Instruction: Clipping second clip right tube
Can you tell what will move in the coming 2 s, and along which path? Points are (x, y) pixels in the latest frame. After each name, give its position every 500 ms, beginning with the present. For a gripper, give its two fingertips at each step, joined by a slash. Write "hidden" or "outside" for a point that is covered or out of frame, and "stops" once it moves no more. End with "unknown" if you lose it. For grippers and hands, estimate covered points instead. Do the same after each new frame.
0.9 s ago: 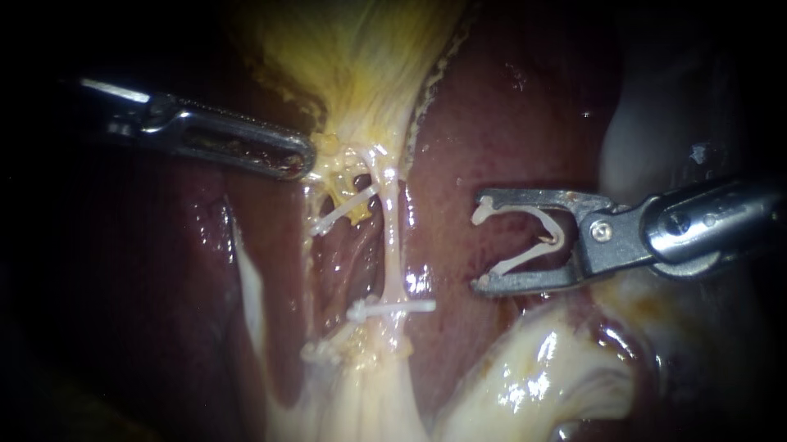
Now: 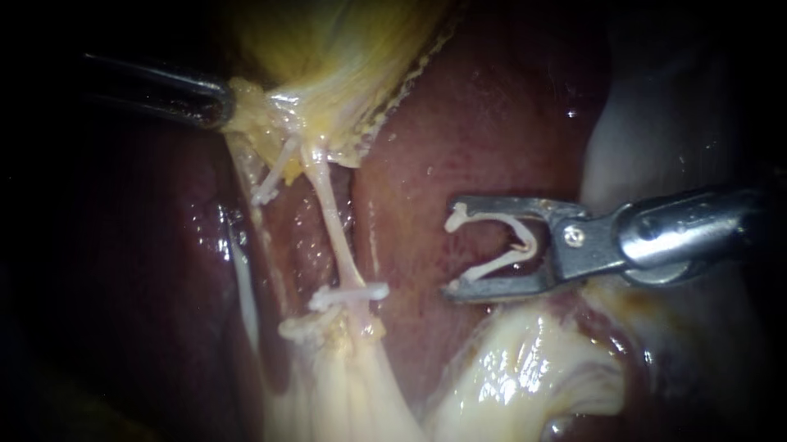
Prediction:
white surgical clip: (494, 246) (410, 253) (369, 272) (349, 287) (348, 289)
left gripper: (234, 96)/(229, 115) (246, 100)/(241, 119) (251, 101)/(246, 121) stops
right gripper: (449, 205)/(445, 292) (377, 219)/(358, 293) (335, 245)/(313, 316) (309, 267)/(290, 330) (303, 275)/(289, 327)

